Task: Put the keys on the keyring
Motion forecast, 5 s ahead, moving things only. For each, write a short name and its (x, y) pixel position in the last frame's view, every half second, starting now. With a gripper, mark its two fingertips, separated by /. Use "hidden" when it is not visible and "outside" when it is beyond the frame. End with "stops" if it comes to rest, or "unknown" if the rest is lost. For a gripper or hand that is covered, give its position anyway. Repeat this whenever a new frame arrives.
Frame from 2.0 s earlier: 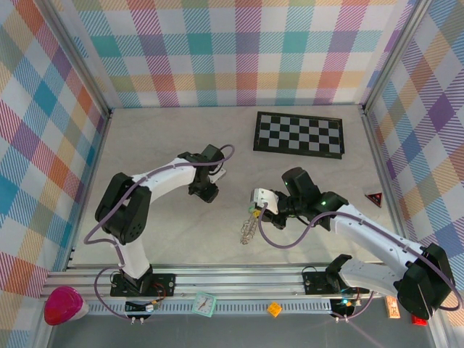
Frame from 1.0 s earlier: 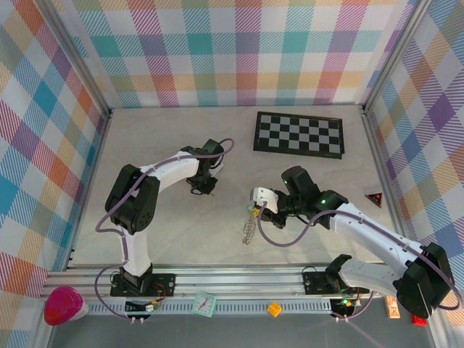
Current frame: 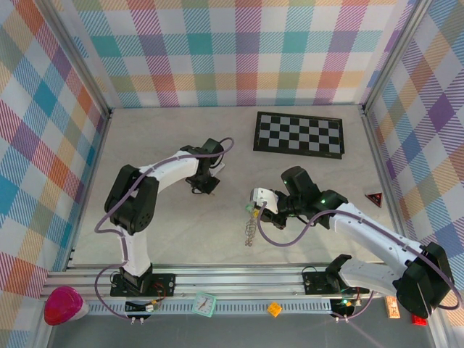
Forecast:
metal keyring disc: (252, 222) (249, 221) (245, 222) (240, 224) (238, 224) (237, 224) (236, 223) (236, 222) (236, 220) (235, 218) (235, 216)
key with green tag: (249, 207) (247, 207) (244, 207) (241, 207) (239, 206) (238, 206) (237, 205) (237, 205) (238, 202) (238, 199) (237, 197)
key with black tag: (211, 194) (218, 192) (225, 200) (231, 208) (233, 212) stops
robot's left gripper: (204, 188)/(204, 188) (218, 184)/(218, 184) (229, 200)/(229, 200) (233, 209)/(233, 209) (234, 212)/(234, 212) (234, 211)/(234, 211) (235, 213)/(235, 213) (233, 213)/(233, 213) (231, 213)/(231, 214) (228, 206)/(227, 217) (233, 205)/(234, 211)
robot's right gripper: (254, 214)/(254, 214) (252, 214)/(252, 214) (245, 214)/(245, 214) (241, 217)/(241, 216) (240, 216)/(240, 216) (239, 215)/(239, 215) (239, 215)/(239, 215) (239, 214)/(239, 214) (238, 212)/(238, 212) stops

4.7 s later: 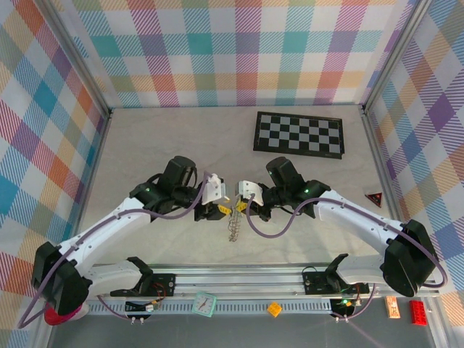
metal keyring disc: (235, 217) (235, 216) (231, 213) (226, 210) (220, 206) (214, 205) (210, 207) (212, 210) stops
key with green tag: (238, 198) (237, 196) (230, 203) (219, 214) (207, 225) (207, 228) (196, 224) (207, 227) (207, 226) (201, 224) (206, 231)
key with black tag: (233, 213) (233, 211) (229, 208) (221, 204) (214, 200) (214, 203) stops
robot's left gripper: (229, 201)/(230, 211) (234, 206)/(235, 210) (235, 207)/(235, 207) (224, 188)/(224, 188) (211, 189)/(211, 189) (210, 194)/(210, 194) (211, 197)/(211, 197) (212, 198)/(212, 198) (213, 199)/(213, 199) (211, 202)/(211, 202) (210, 202)/(210, 202)
robot's right gripper: (237, 209)/(237, 209) (237, 209)/(237, 209) (237, 209)/(237, 209) (243, 206)/(246, 197) (228, 218)/(231, 212) (220, 216)/(225, 208) (214, 218)/(218, 207) (213, 214)/(217, 203) (212, 209)/(213, 207) (215, 209)/(215, 209) (217, 211)/(217, 211)

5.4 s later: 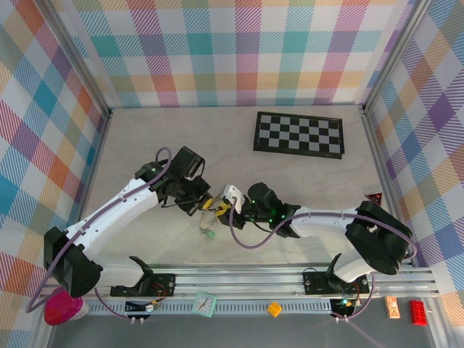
metal keyring disc: (212, 212) (211, 213) (211, 214) (210, 215) (211, 214) (218, 211) (221, 214) (224, 215) stops
key with green tag: (209, 233) (208, 234) (209, 235) (208, 235) (207, 236) (213, 235) (222, 238) (228, 240) stops
key with black tag: (213, 210) (211, 212) (210, 212) (210, 212) (211, 212) (219, 211) (222, 212) (225, 212) (225, 211) stops
robot's left gripper: (209, 203)/(209, 203) (208, 203)/(208, 203) (208, 203)/(208, 203) (209, 204)/(209, 204) (203, 207)/(212, 193) (188, 170)/(204, 174) (213, 197)/(215, 209) (219, 201)/(220, 208) (220, 206)/(220, 206) (223, 204)/(223, 204) (224, 204)/(224, 204)
robot's right gripper: (216, 213)/(219, 208) (217, 211)/(220, 201) (210, 211)/(213, 204) (210, 208)/(211, 204) (212, 207)/(212, 207) (222, 206)/(222, 206) (225, 208)/(225, 208) (224, 208)/(224, 208) (224, 206)/(224, 206) (233, 207)/(235, 200) (231, 209)/(233, 204)

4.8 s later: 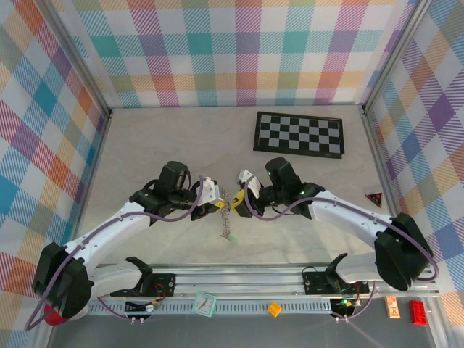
robot's left gripper: (223, 204)/(223, 204) (224, 205)/(224, 205) (224, 205)/(224, 205) (226, 202)/(226, 202) (228, 200)/(228, 200) (229, 202)/(229, 202) (227, 192)/(229, 198) (228, 202)/(228, 202) (228, 204)/(228, 204) (228, 202)/(228, 202) (227, 200)/(227, 200)

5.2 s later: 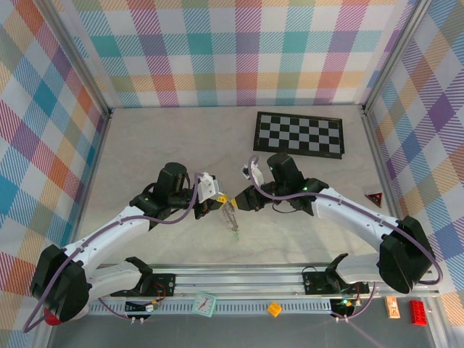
key with green tag: (237, 234) (231, 236) (225, 233) (218, 228) (231, 228) (241, 230) (225, 226) (228, 231) (237, 230) (230, 239) (229, 236)

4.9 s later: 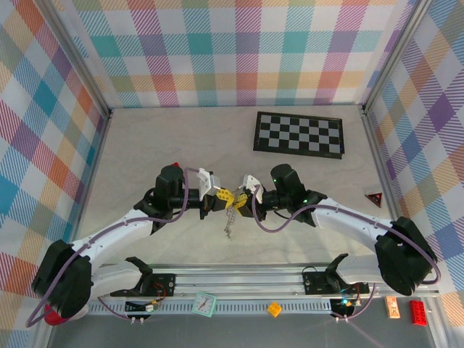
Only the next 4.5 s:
metal keyring disc: (233, 210) (233, 212) (233, 214) (208, 205) (202, 203) (209, 206) (217, 209) (222, 210) stops
key with green tag: (228, 236) (231, 236) (231, 239) (200, 227) (188, 218) (191, 217) (195, 220) stops
key with black tag: (231, 208) (231, 209) (233, 209) (213, 195) hidden hidden hidden (252, 215) stops
robot's left gripper: (234, 199)/(234, 199) (233, 201)/(233, 201) (230, 195)/(231, 203) (181, 161)/(203, 173) (135, 173)/(167, 171) (135, 179)/(165, 175) (127, 183)/(155, 175) (138, 184)/(164, 180) (147, 176)/(171, 174) (145, 172)/(169, 169)
robot's right gripper: (234, 208)/(234, 205) (235, 205)/(235, 205) (240, 204)/(240, 204) (223, 195)/(223, 195) (204, 195)/(204, 194) (243, 211)/(243, 207) (256, 200)/(266, 184) (301, 189)/(322, 185) (305, 173)/(325, 171) (306, 166)/(326, 165)

